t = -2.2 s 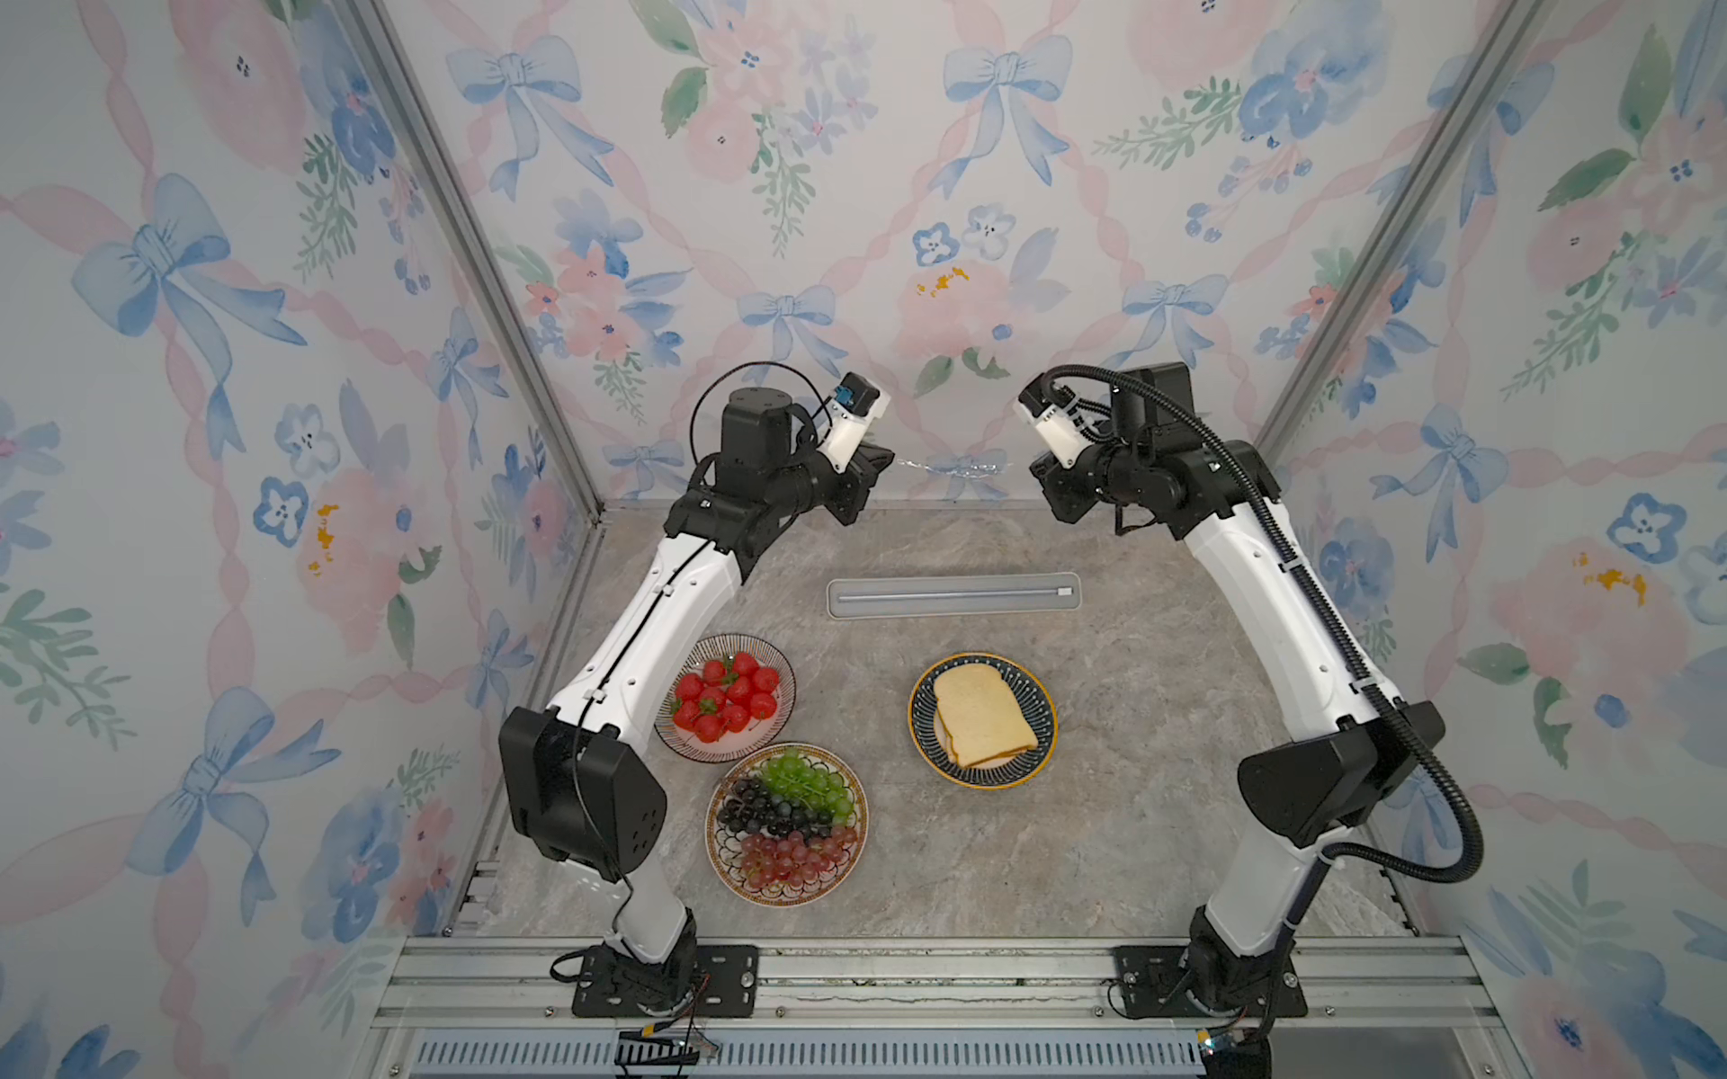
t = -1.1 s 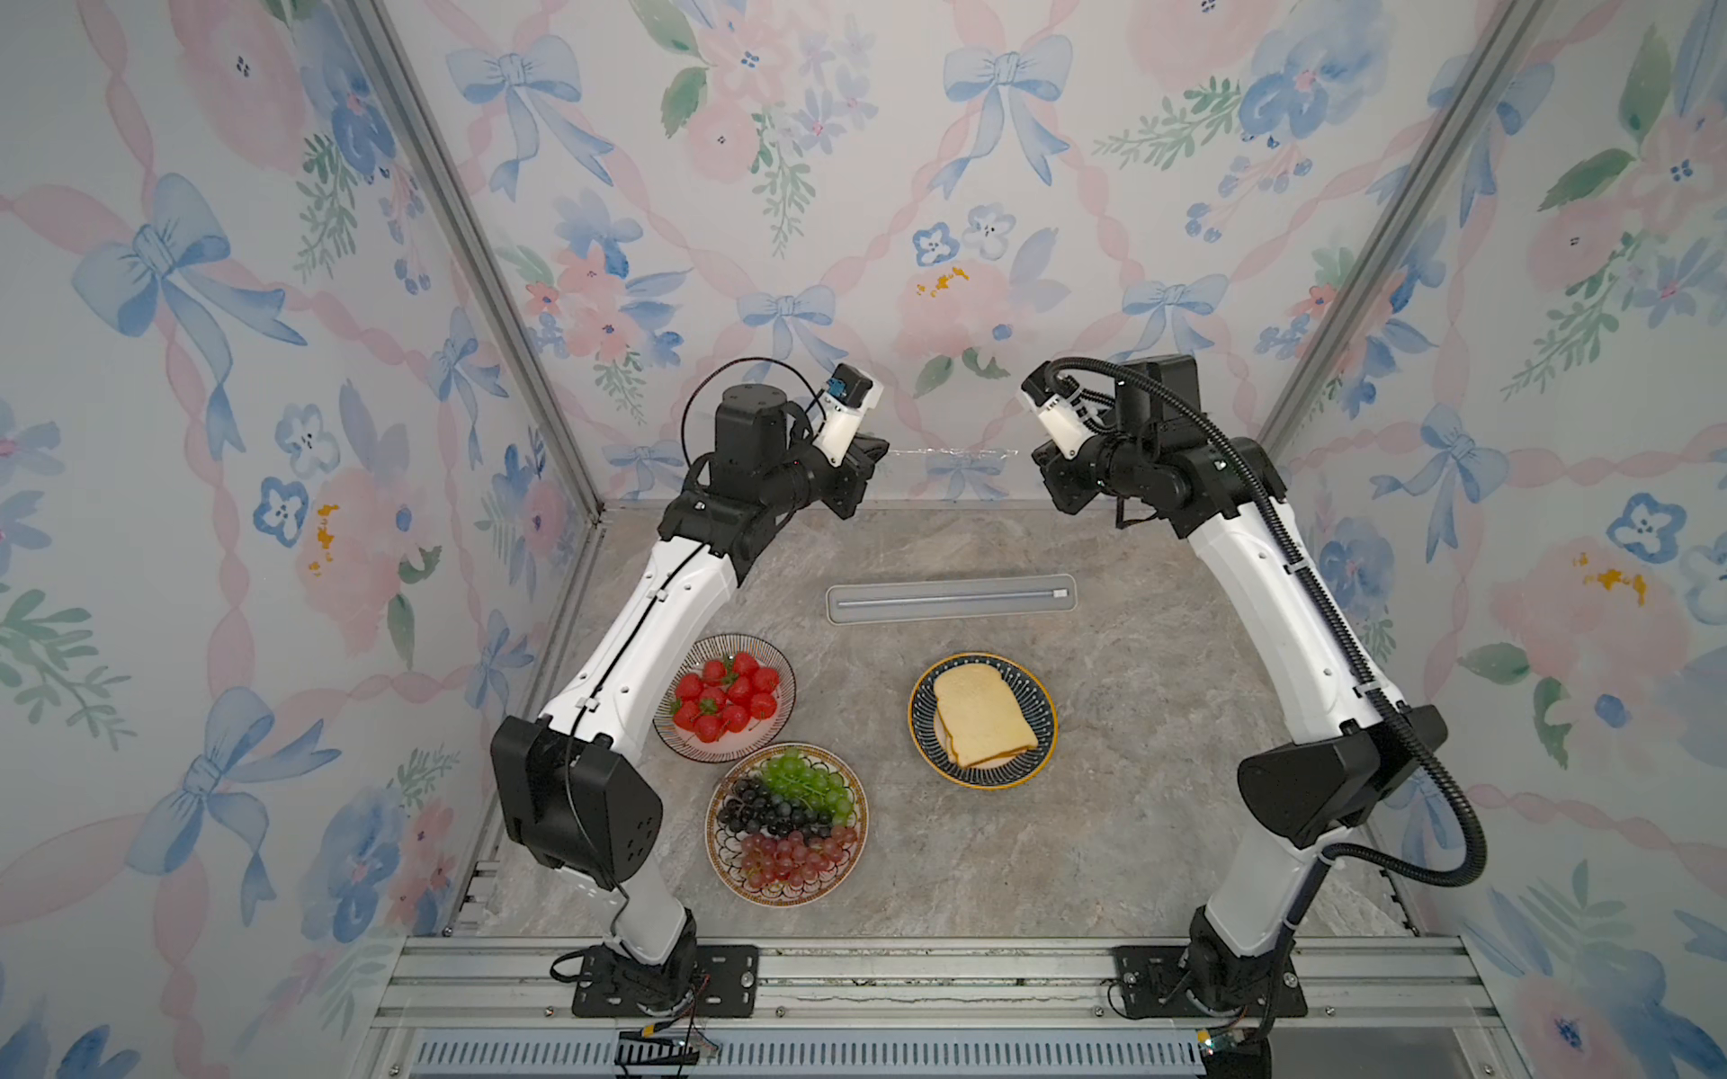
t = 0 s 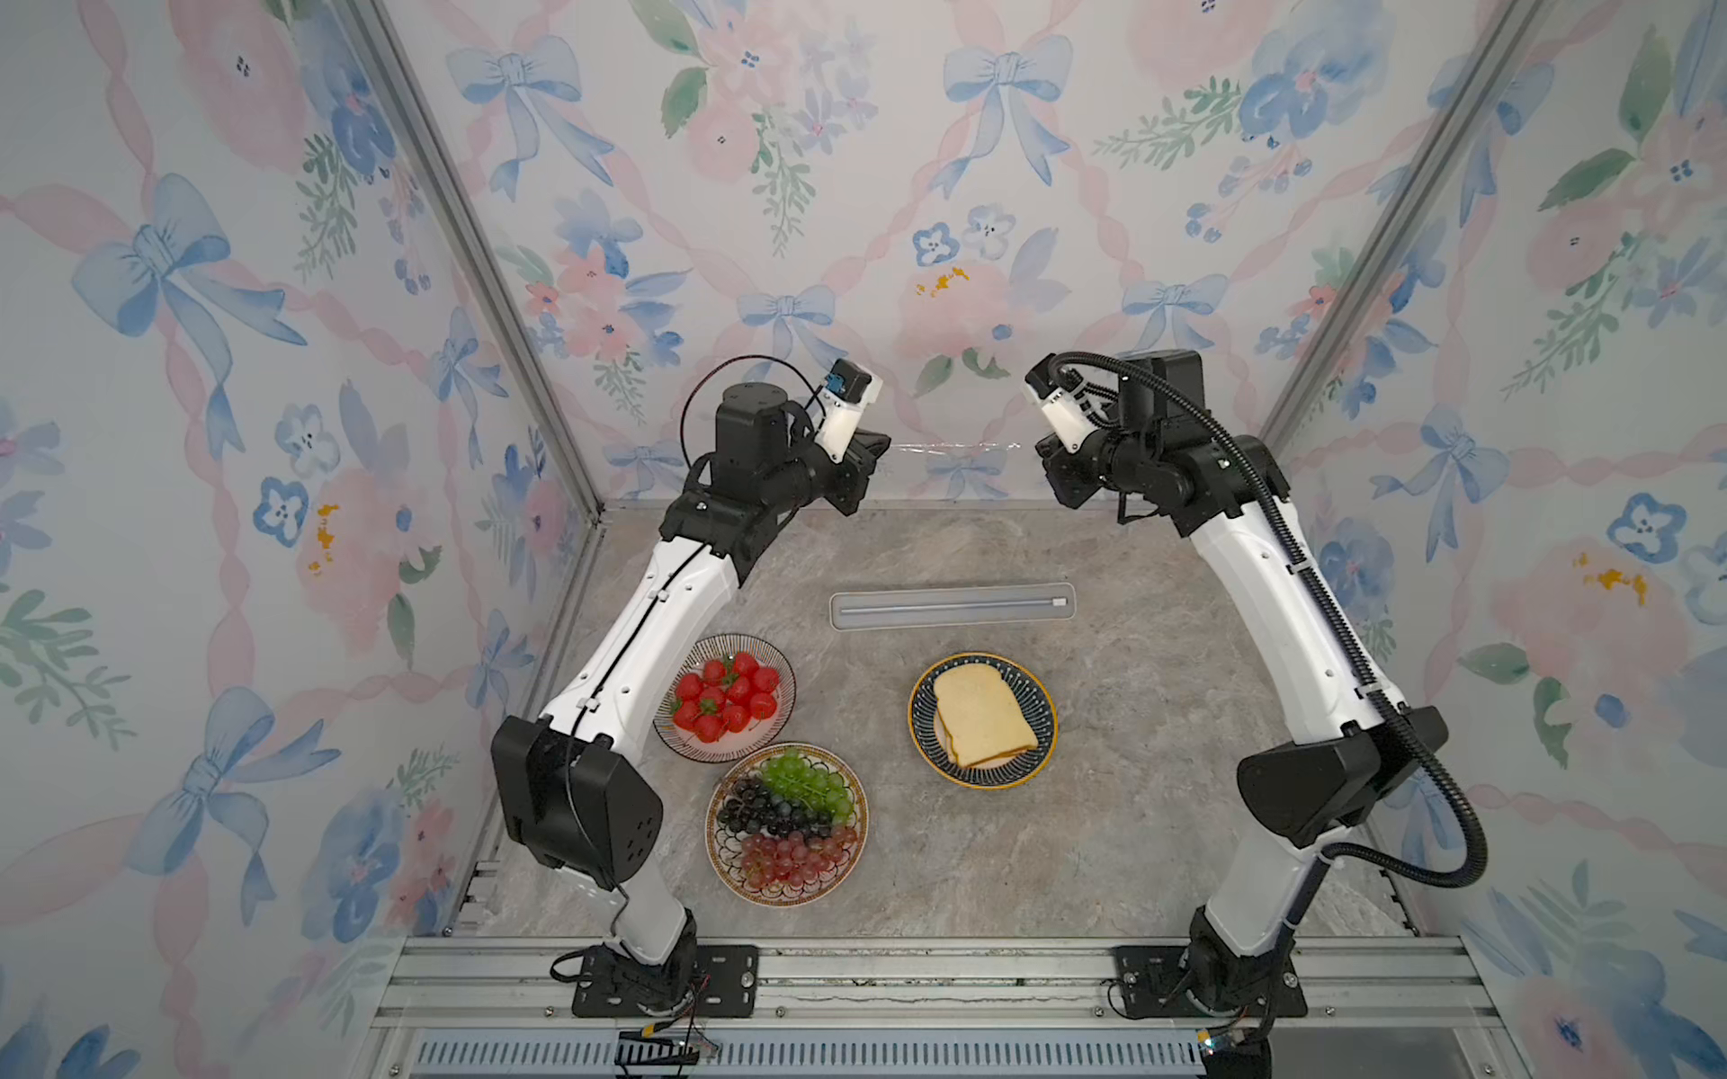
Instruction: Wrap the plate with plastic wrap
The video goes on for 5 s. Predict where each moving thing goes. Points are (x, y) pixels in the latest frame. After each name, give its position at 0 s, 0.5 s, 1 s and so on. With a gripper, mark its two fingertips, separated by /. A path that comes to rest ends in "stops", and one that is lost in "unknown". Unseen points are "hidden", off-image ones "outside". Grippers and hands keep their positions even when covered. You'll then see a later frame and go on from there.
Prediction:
plastic wrap dispenser box: (953, 604) (966, 599) (955, 612) (967, 609) (972, 627) stops
clear plastic wrap sheet: (958, 521) (969, 513) (966, 518) (975, 514) (982, 524) (982, 527) (987, 528) (983, 532) (980, 551) (976, 632) (973, 675)
robot's left gripper: (886, 440)/(887, 441) (895, 433)/(897, 435) (903, 424)/(905, 426) (909, 422)/(911, 424) (916, 421)/(918, 422) (919, 422)/(922, 424) (923, 423)/(925, 424) (925, 419)/(927, 420) (908, 482)/(909, 484) (898, 662)/(900, 664) (894, 754)/(895, 755)
robot's right gripper: (1039, 447)/(1041, 445) (1049, 429)/(1050, 428) (1051, 428)/(1053, 427) (1060, 423)/(1061, 421) (1067, 424)/(1069, 423) (1070, 429)/(1072, 427) (1074, 425)/(1076, 424) (1065, 422)/(1067, 421) (1056, 488)/(1058, 487) (1055, 642)/(1056, 641) (1053, 747)/(1055, 747)

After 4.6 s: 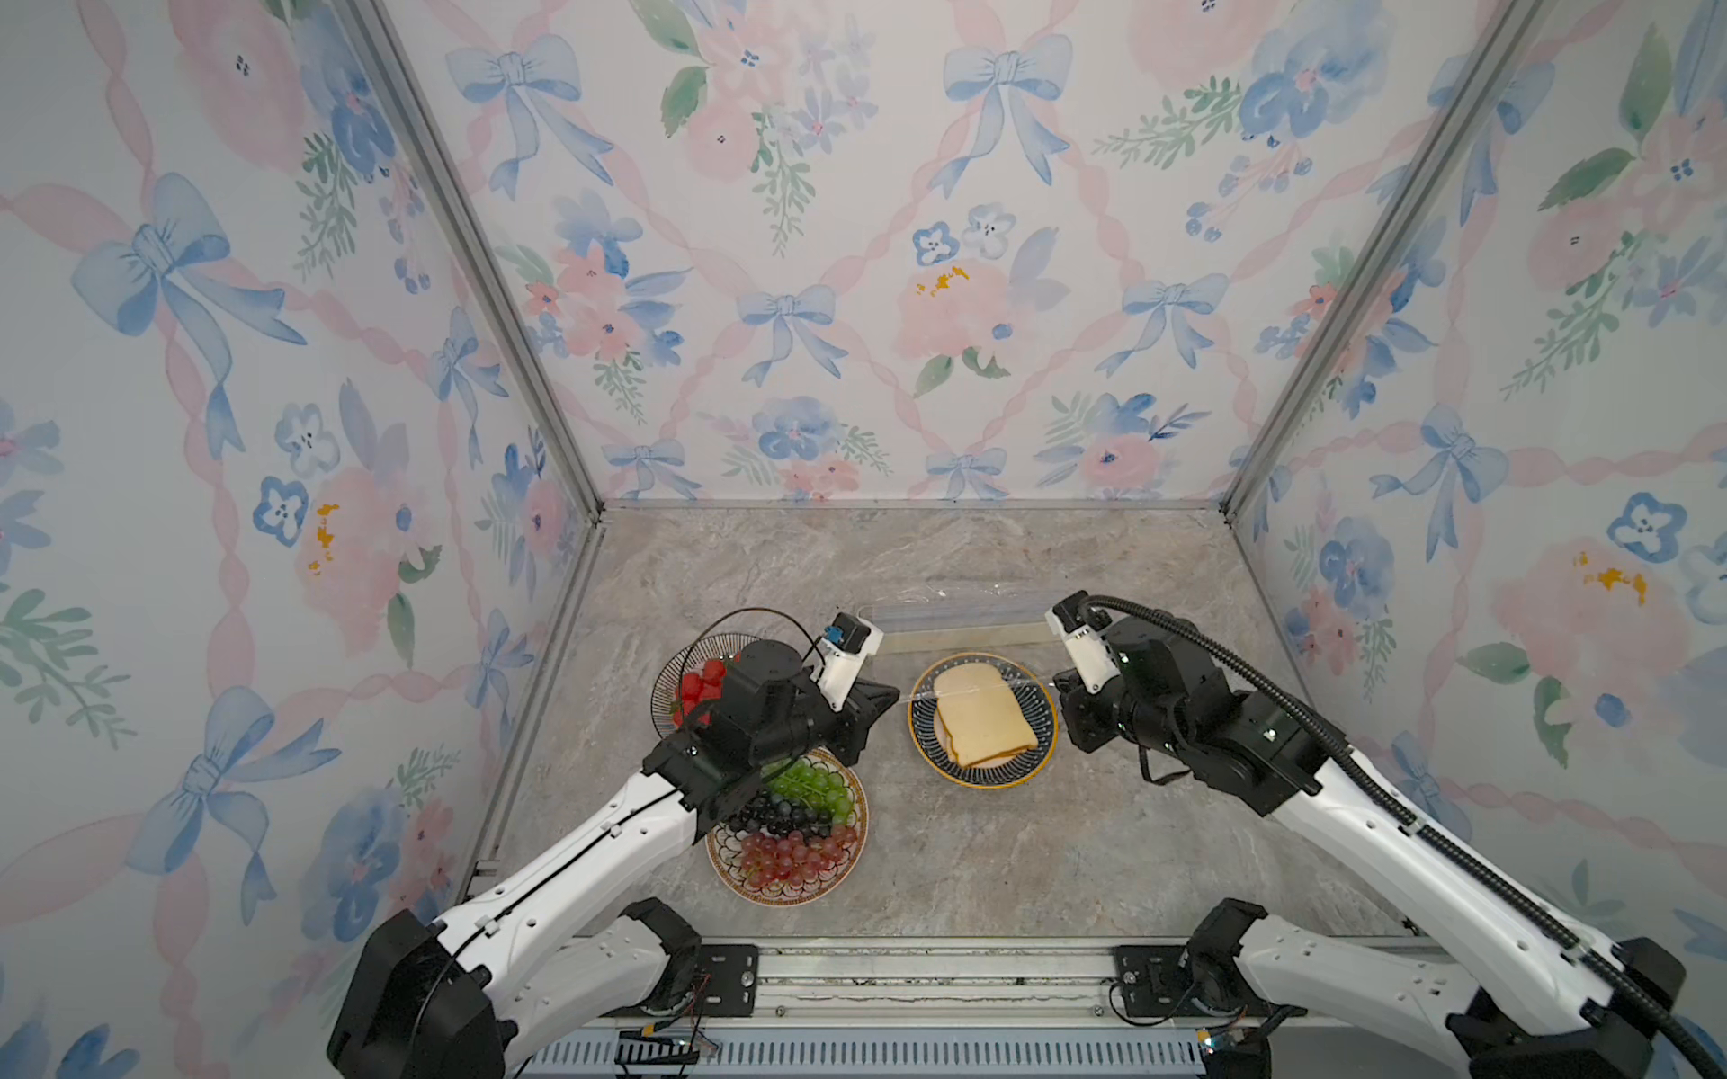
clear plastic wrap sheet: (974, 655) (973, 682) (972, 708) (972, 727) (975, 720) (981, 713) stops
robot's left gripper: (895, 692)/(897, 694) (894, 774)/(895, 775) (893, 815)/(894, 816) (905, 813)/(907, 814) (922, 782)/(924, 783) (930, 770)/(932, 771) (914, 743)/(935, 750) (917, 754)/(961, 753) (927, 786)/(978, 773) (951, 763)/(1000, 749) (920, 748)/(966, 731)
robot's right gripper: (1056, 679)/(1058, 678) (1052, 763)/(1054, 762) (1051, 819)/(1053, 819) (1056, 821)/(1058, 821) (1059, 801)/(1061, 801) (1055, 785)/(1056, 785) (1066, 766)/(1096, 773) (1044, 739)/(1092, 769) (1030, 731)/(1069, 773) (1014, 715)/(1050, 758) (1023, 717)/(1061, 759)

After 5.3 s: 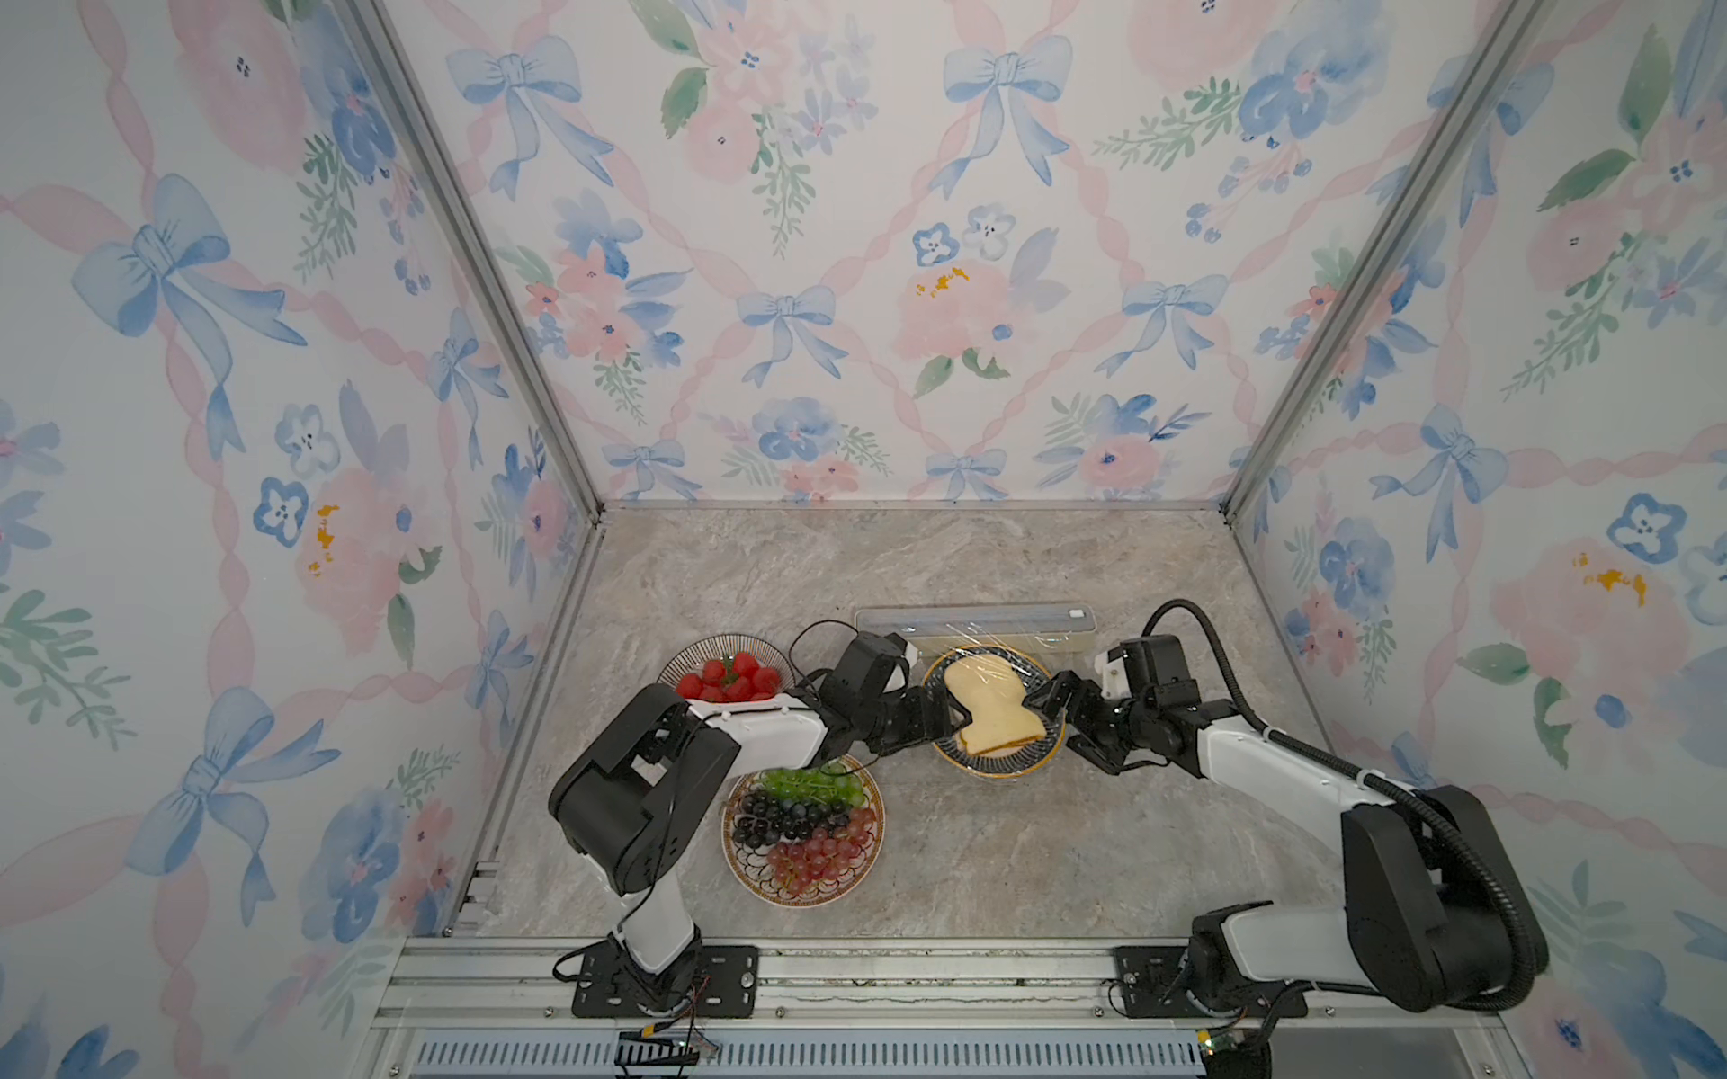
robot's left gripper: (924, 734)/(969, 720) (930, 746)/(975, 734) (896, 721)/(944, 712) (905, 683)/(954, 679) (922, 707)/(971, 705) (914, 707)/(964, 704) (830, 638)/(878, 630) (822, 614)/(866, 604) (880, 589)/(928, 593) (1018, 566)/(1073, 595) (1046, 568)/(1095, 601)
robot's right gripper: (1025, 704)/(1067, 743) (1008, 717)/(1051, 753) (1061, 703)/(1108, 739) (1023, 689)/(1071, 717) (999, 699)/(1047, 725) (1034, 694)/(1085, 721) (1073, 615)/(1121, 630) (1055, 606)/(1097, 615) (1085, 610)/(1130, 626) (1129, 612)/(1159, 636) (1105, 617)/(1132, 641)

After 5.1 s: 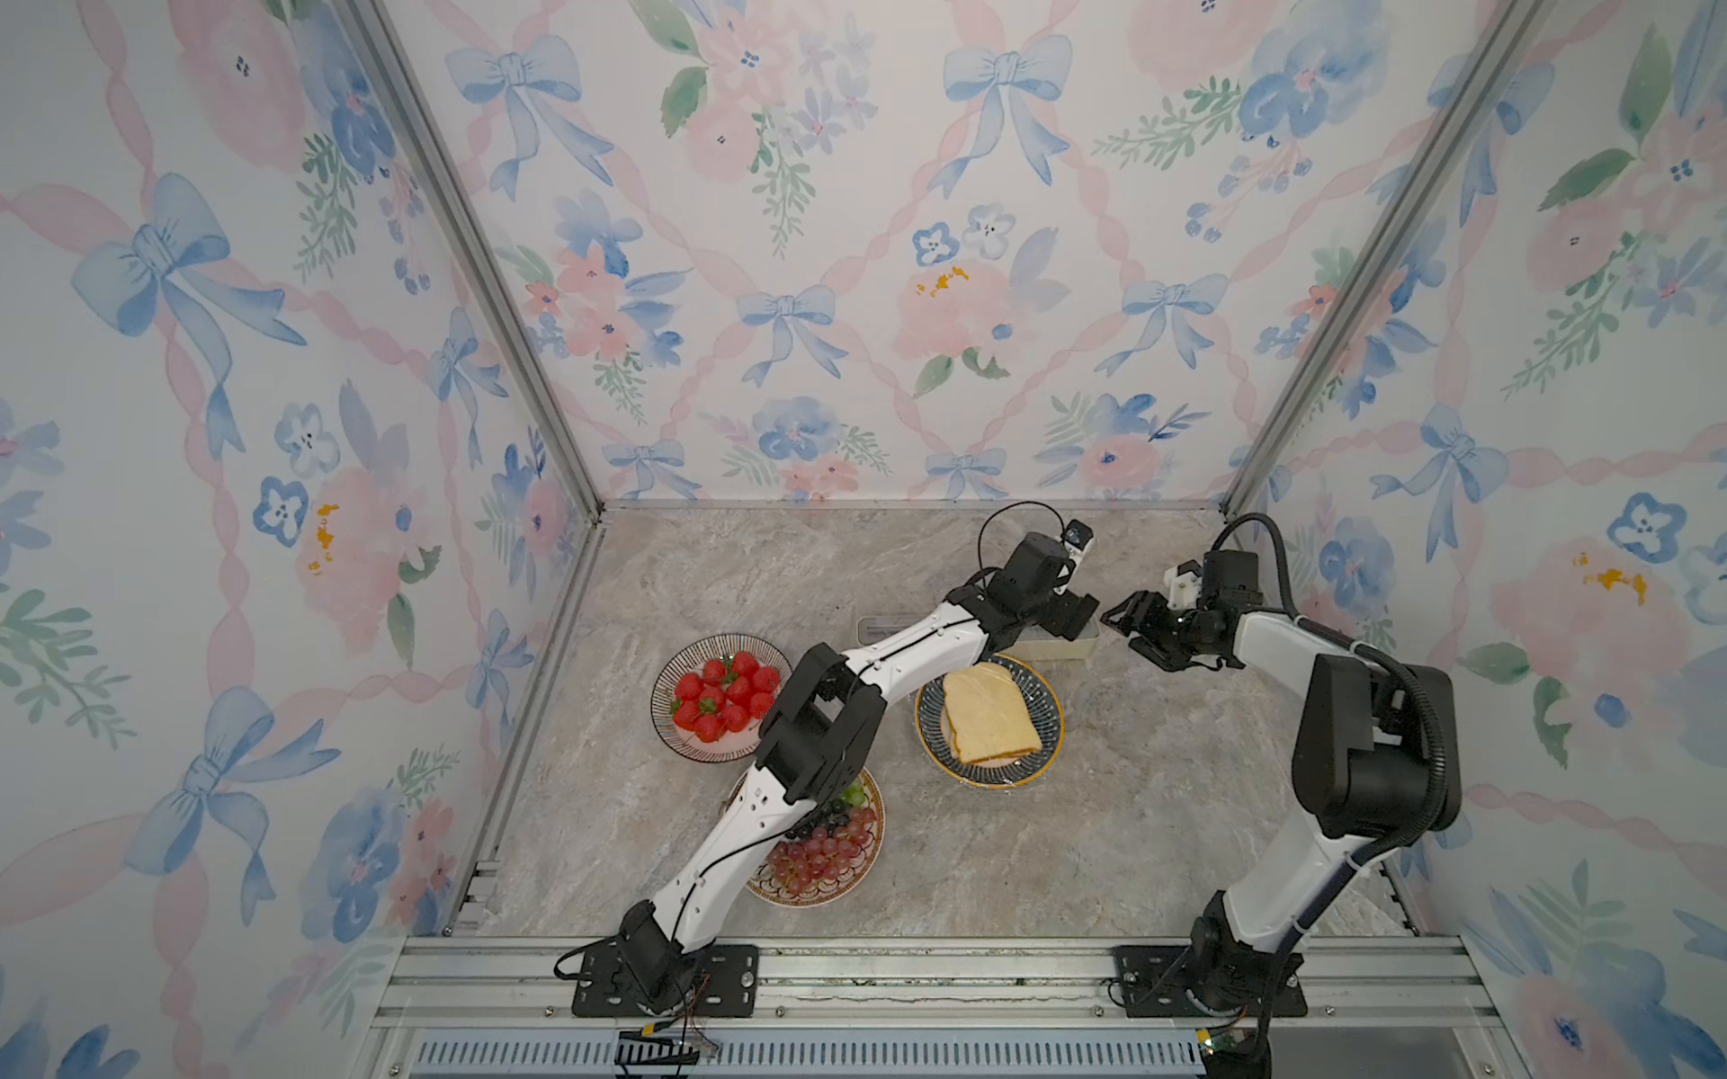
robot's left gripper: (1046, 569)/(1094, 602) (1046, 578)/(1093, 610) (1044, 581)/(1091, 614) (1044, 581)/(1090, 616) (1032, 581)/(1077, 617) (1011, 582)/(1057, 617) (964, 585)/(1012, 618) (899, 587)/(950, 615) (832, 589)/(887, 609) (806, 573)/(864, 588) (847, 634)/(900, 632)
robot's right gripper: (1102, 619)/(1128, 643) (1094, 625)/(1119, 647) (1094, 625)/(1119, 647) (1097, 625)/(1124, 646) (1097, 626)/(1125, 646) (1098, 626)/(1126, 646) (1099, 626)/(1128, 646) (1100, 627)/(1129, 647) (1101, 628)/(1131, 648) (1108, 616)/(1151, 641) (1070, 641)/(1110, 673)

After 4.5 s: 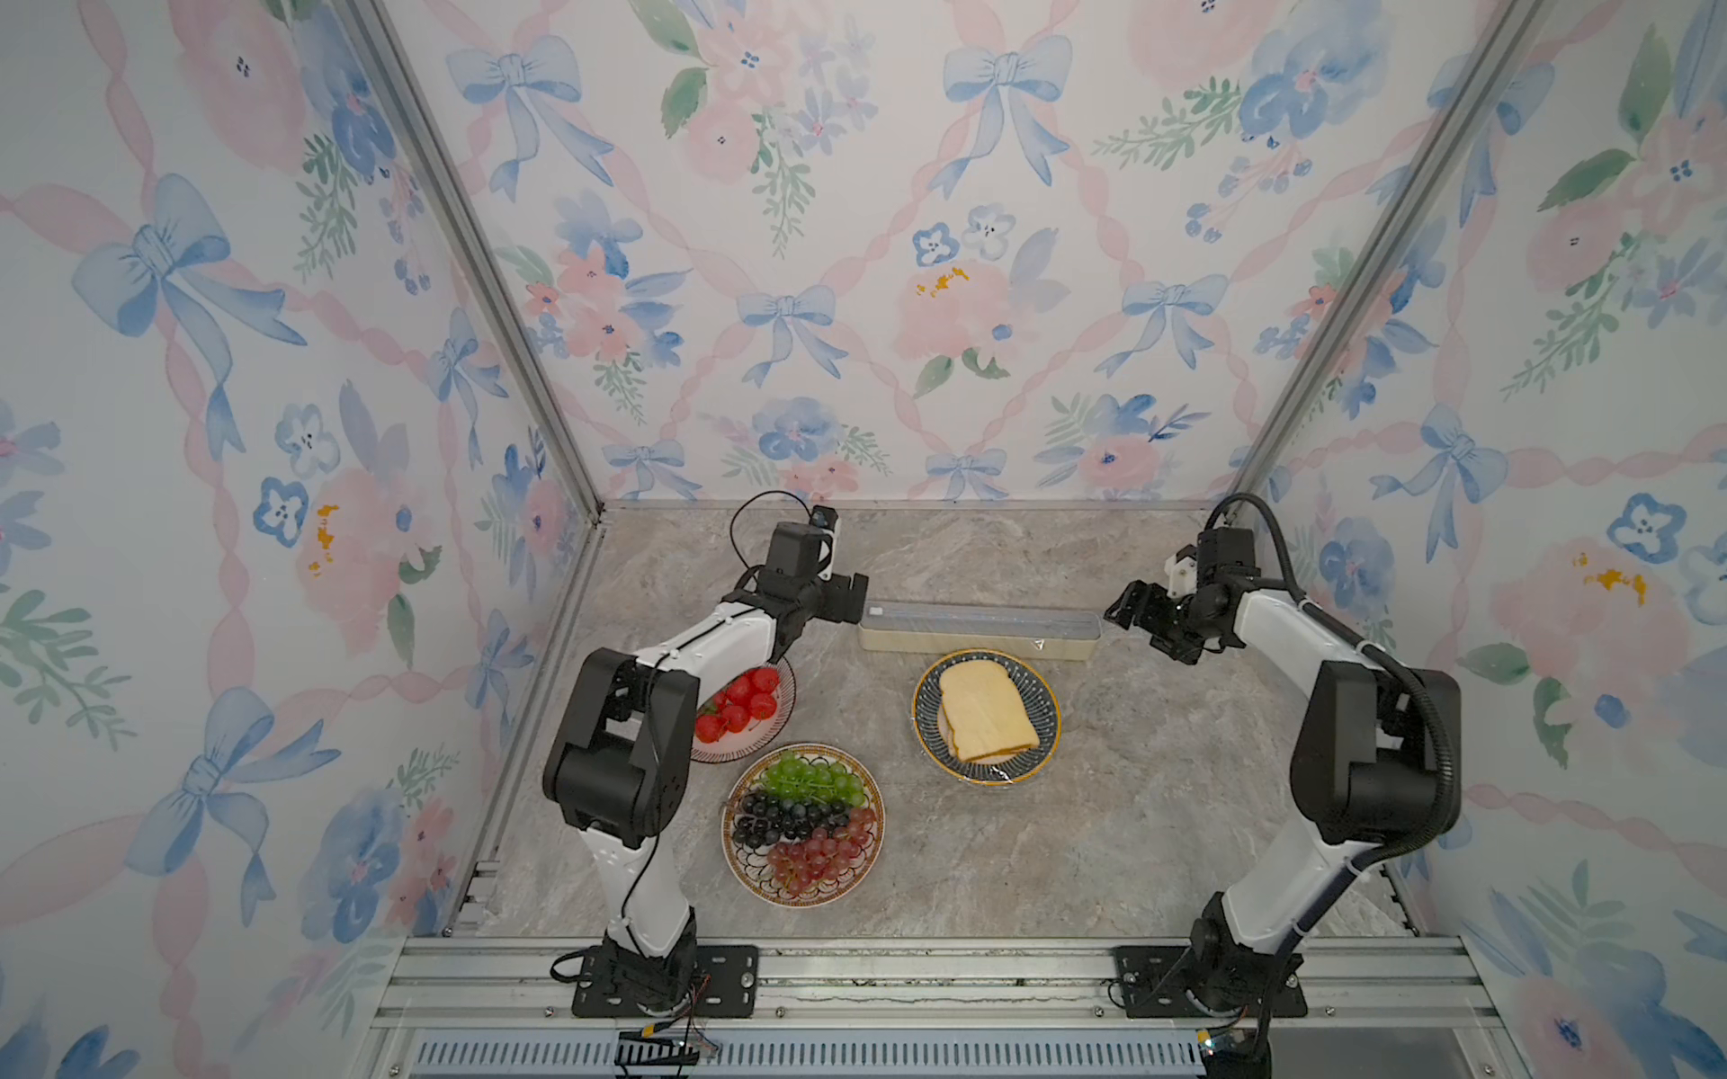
plastic wrap dispenser box: (980, 629) (984, 619) (988, 610) (990, 604) (990, 604) (992, 602) stops
robot's left gripper: (806, 573)/(864, 588) (847, 634)/(900, 632) (872, 611)/(918, 605) (852, 604)/(898, 597) (875, 622)/(919, 619) (891, 615)/(933, 610) (891, 584)/(929, 578) (876, 601)/(921, 601) (901, 665)/(948, 663) (901, 695)/(946, 687) (900, 694)/(945, 686)
robot's right gripper: (1108, 616)/(1151, 641) (1070, 641)/(1110, 673) (1053, 600)/(1085, 633) (1065, 592)/(1098, 622) (1059, 633)/(1072, 645) (1064, 671)/(1065, 672) (1071, 672)/(1079, 679) (1093, 631)/(1130, 650) (1022, 636)/(1060, 656) (1004, 656)/(1034, 683) (1028, 678)/(1063, 703)

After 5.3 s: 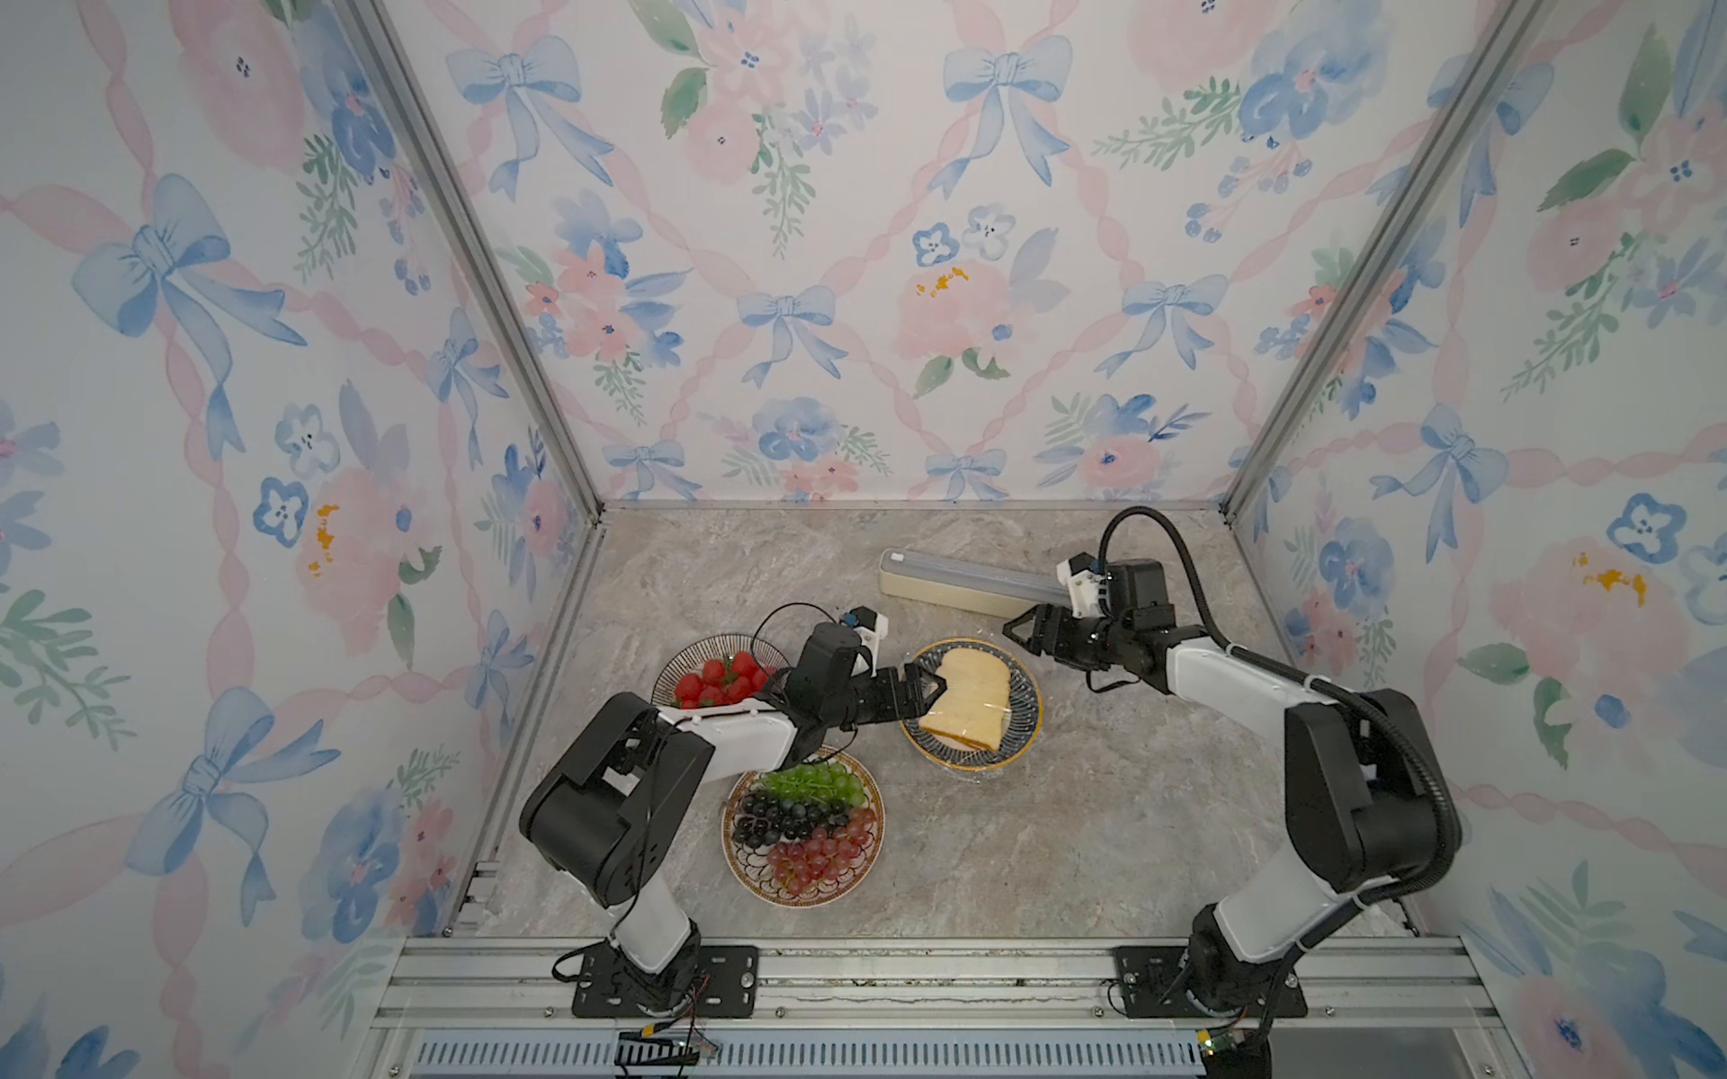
robot's left gripper: (899, 694)/(944, 686) (895, 694)/(940, 686) (893, 697)/(938, 689) (887, 697)/(933, 688) (882, 701)/(928, 692) (881, 702)/(927, 693) (882, 703)/(928, 694) (905, 707)/(951, 701) (907, 715)/(953, 708) (920, 726)/(965, 719) (919, 726)/(964, 718)
robot's right gripper: (1005, 631)/(1036, 643) (991, 650)/(1015, 656) (1001, 652)/(1016, 656) (1012, 651)/(1015, 652) (1028, 654)/(1029, 655) (1042, 663)/(1057, 664) (1086, 652)/(1127, 651) (1023, 611)/(1061, 621) (1000, 634)/(1037, 646) (987, 660)/(1020, 676) (1024, 642)/(1062, 665)

